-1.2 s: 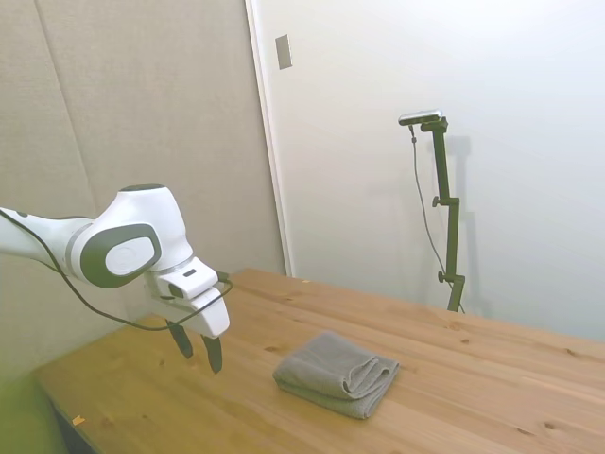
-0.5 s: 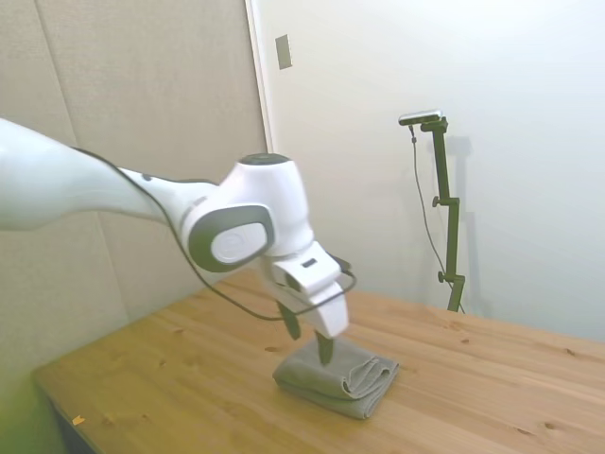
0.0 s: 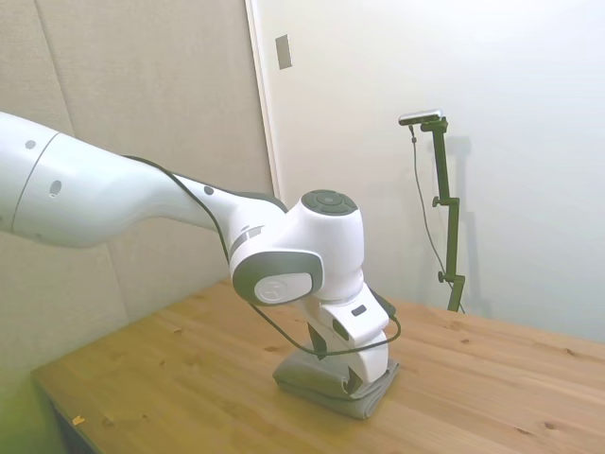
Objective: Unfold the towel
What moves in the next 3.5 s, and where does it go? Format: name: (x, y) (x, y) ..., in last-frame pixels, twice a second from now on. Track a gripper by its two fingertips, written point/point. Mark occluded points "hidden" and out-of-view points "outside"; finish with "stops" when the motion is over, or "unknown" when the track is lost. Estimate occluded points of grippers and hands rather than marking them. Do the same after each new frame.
gray towel: (337, 375) (337, 375) (337, 375) (335, 374) (333, 373) (322, 368) (311, 366) (309, 367)
gripper: (351, 390)/(324, 358) (351, 403)/(324, 371) (350, 402)/(322, 370) (345, 394)/(326, 373) (329, 357)/(324, 353) (276, 308)/(276, 308) (236, 329)/(236, 329) (243, 334)/(232, 329)

